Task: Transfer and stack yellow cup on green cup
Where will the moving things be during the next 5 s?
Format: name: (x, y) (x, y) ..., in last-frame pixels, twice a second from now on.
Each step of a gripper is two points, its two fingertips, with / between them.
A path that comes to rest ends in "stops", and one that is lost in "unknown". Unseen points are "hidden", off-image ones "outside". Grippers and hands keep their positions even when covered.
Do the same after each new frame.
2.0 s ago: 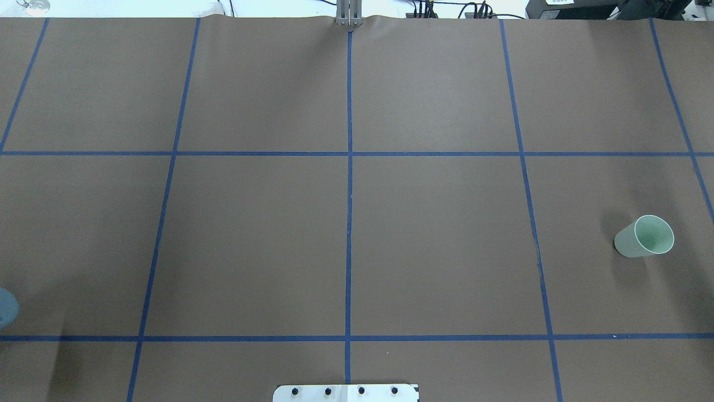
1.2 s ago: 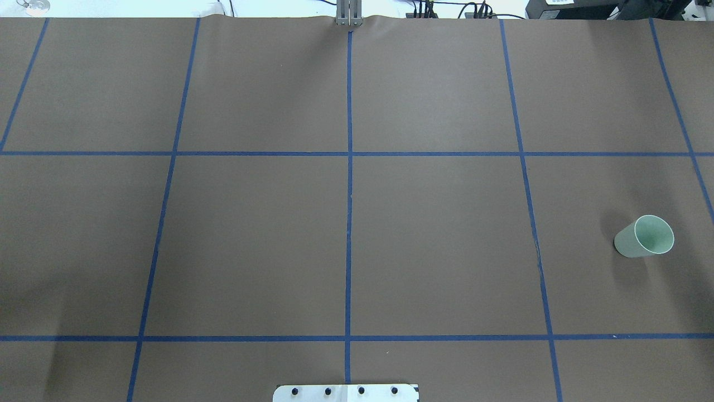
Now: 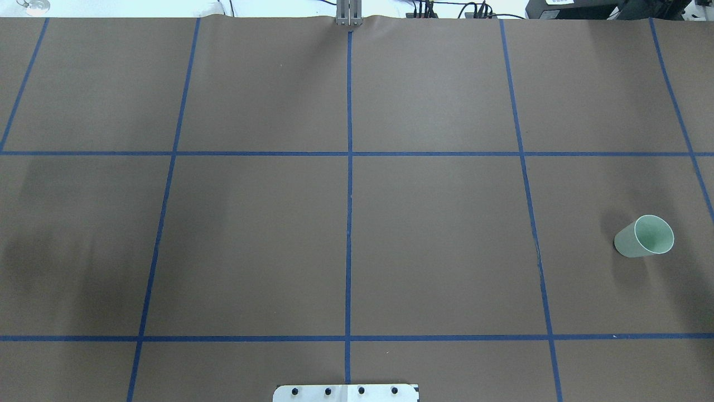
yellow cup: hidden (17, 128) (112, 109) (185, 111) (228, 130) (267, 152) (286, 167) (299, 183) (309, 189) (329, 205) (347, 214)
robot's left gripper: outside (21, 117)/(57, 105) (116, 98)/(150, 91) (182, 109)/(212, 119) (231, 115)/(256, 133) (276, 144)/(295, 166) (293, 167)/(309, 189) (300, 177)/(315, 201) (313, 183)/(326, 208) (341, 204)/(353, 231) (355, 206)/(368, 234)
robot's right gripper: outside outside outside outside outside (684, 109)/outside (537, 106)/(574, 103) (436, 129)/(476, 130) (381, 153)/(421, 157) (368, 164)/(409, 167) (365, 171)/(406, 175)

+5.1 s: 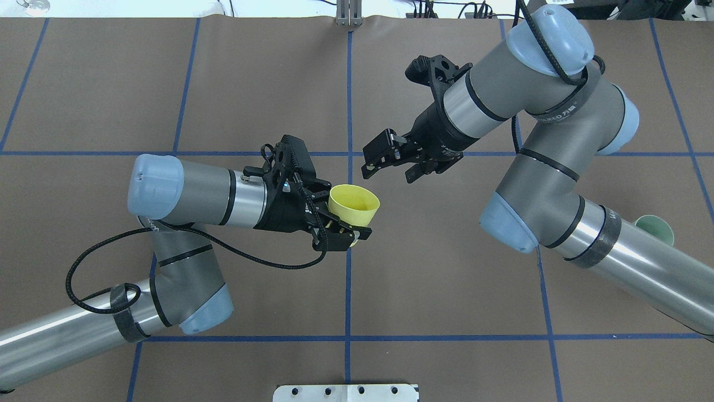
yellow cup: (350, 213) (362, 212) (366, 212) (367, 212) (367, 213) (367, 214) (368, 215) (371, 217) (372, 217) stops
robot's left gripper: (357, 205)/(370, 233) (368, 205)/(381, 233) (372, 205)/(385, 233) (374, 205)/(387, 233) (373, 206)/(387, 234) (374, 207)/(387, 235) (375, 208)/(388, 236) (378, 210)/(391, 238) (378, 210)/(391, 238) (381, 213)/(394, 240) (379, 212)/(399, 247)
robot's right gripper: (365, 174)/(406, 177) (364, 184)/(402, 188) (366, 197)/(398, 200) (370, 205)/(396, 207) (378, 207)/(394, 209) (380, 207)/(394, 208) (384, 207)/(390, 208) (386, 209)/(392, 209) stops

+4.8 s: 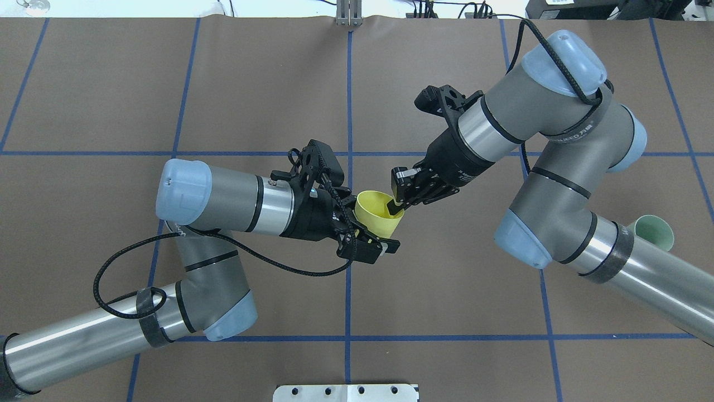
yellow cup: (376, 220) (377, 220) (394, 227) (417, 209) (444, 171) (501, 112) (578, 109) (641, 152) (674, 179) (687, 195) (685, 198)
robot's left gripper: (379, 212)/(398, 247) (379, 212)/(399, 246) (377, 209)/(398, 243) (376, 207)/(397, 240) (355, 188)/(377, 216) (283, 134)/(308, 154) (225, 93)/(256, 106) (180, 77)/(217, 84) (156, 73)/(195, 78) (152, 71)/(192, 76) (142, 78)/(183, 83)
robot's right gripper: (390, 210)/(392, 210) (395, 212)/(397, 212) (410, 219)/(411, 219) (423, 217)/(424, 217) (460, 167)/(462, 167) (516, 105)/(518, 105) (598, 93)/(600, 92) (654, 137)/(656, 136) (693, 166)/(694, 165) (709, 184)/(711, 184) (702, 185)/(704, 184)

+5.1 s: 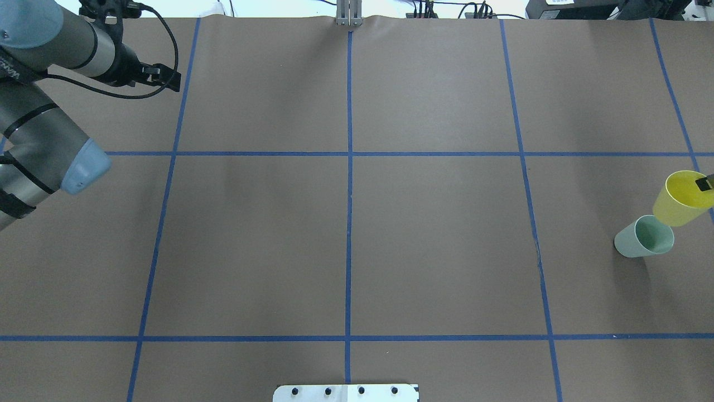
yellow cup: (684, 198) (679, 200) (674, 206) (670, 212) (667, 216) (665, 218) (657, 227) (652, 233) stops
robot's left gripper: (138, 82)/(178, 87) (118, 91)/(159, 99) (116, 91)/(157, 99) (115, 89)/(156, 97) (114, 89)/(155, 97) (114, 89)/(155, 98) (114, 90)/(155, 98) (93, 79)/(135, 88) outside/(41, 62) outside outside
robot's right gripper: (701, 185)/(702, 184) (692, 188)/(694, 188) (687, 195)/(688, 194) (682, 201)/(683, 200) (680, 203)/(681, 202) (676, 205)/(678, 204) (670, 209)/(685, 200) (667, 211)/(704, 192) (687, 191)/outside outside outside

